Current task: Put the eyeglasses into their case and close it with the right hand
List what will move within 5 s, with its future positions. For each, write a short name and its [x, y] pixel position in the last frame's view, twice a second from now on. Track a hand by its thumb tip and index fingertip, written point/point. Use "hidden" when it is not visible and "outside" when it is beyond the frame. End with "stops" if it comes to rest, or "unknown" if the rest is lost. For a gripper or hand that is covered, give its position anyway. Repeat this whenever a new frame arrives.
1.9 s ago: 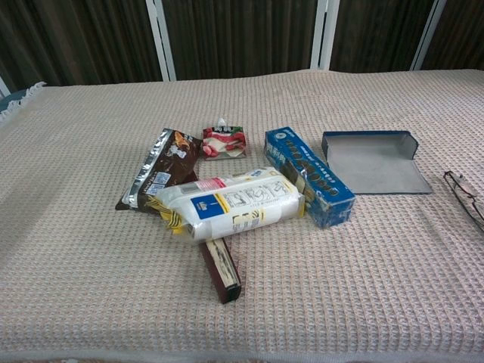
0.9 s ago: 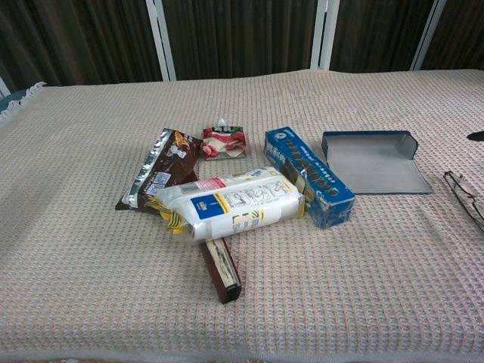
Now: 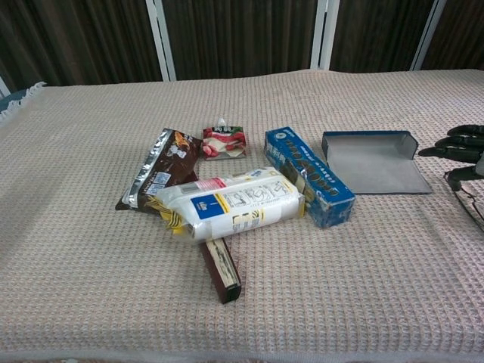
thin-framed eyeglasses: [470, 203] [482, 212] hidden [482, 215] [482, 208] [467, 193] [440, 164] [395, 150] [374, 148] [367, 149] [367, 149]
right robot hand: [482, 198]/[456, 189] [482, 198]/[476, 193] [482, 195]/[482, 190] [480, 191]/[475, 186] [475, 189]/[469, 186] [457, 177]/[452, 172] [435, 157]/[428, 150] [399, 149]/[393, 142] [379, 149]/[373, 142] [372, 151]/[367, 144] [372, 151]/[367, 144]

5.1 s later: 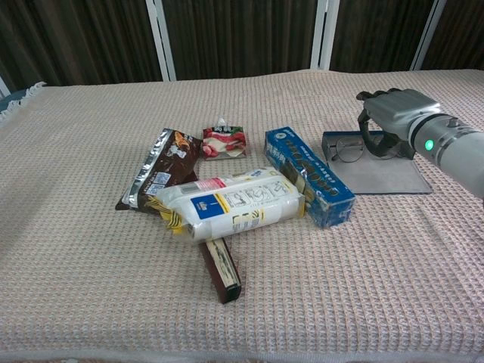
dark blue glasses case: [374, 162] [374, 162] [374, 162] [374, 162] [372, 159] [367, 153] [362, 145] [363, 146] [376, 164] [383, 172] [370, 161]
right robot hand: [373, 150]/[368, 144] [374, 149]/[365, 133] [391, 164]/[370, 129] [407, 191]/[383, 157] [397, 194]/[384, 175] [391, 183]/[385, 172] [387, 167]/[383, 159] [383, 160]/[378, 152] [398, 174]/[393, 163] [407, 171]/[402, 158] [392, 160]/[389, 145]

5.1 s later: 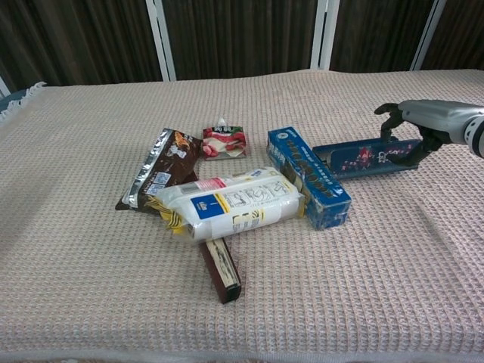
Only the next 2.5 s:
dark blue glasses case: [366, 158] [362, 151] [357, 148] stops
right robot hand: [388, 157]/[386, 142] [381, 143]/[378, 129] [370, 136]/[366, 119] [369, 130]/[356, 90] [404, 136]/[380, 70] outside

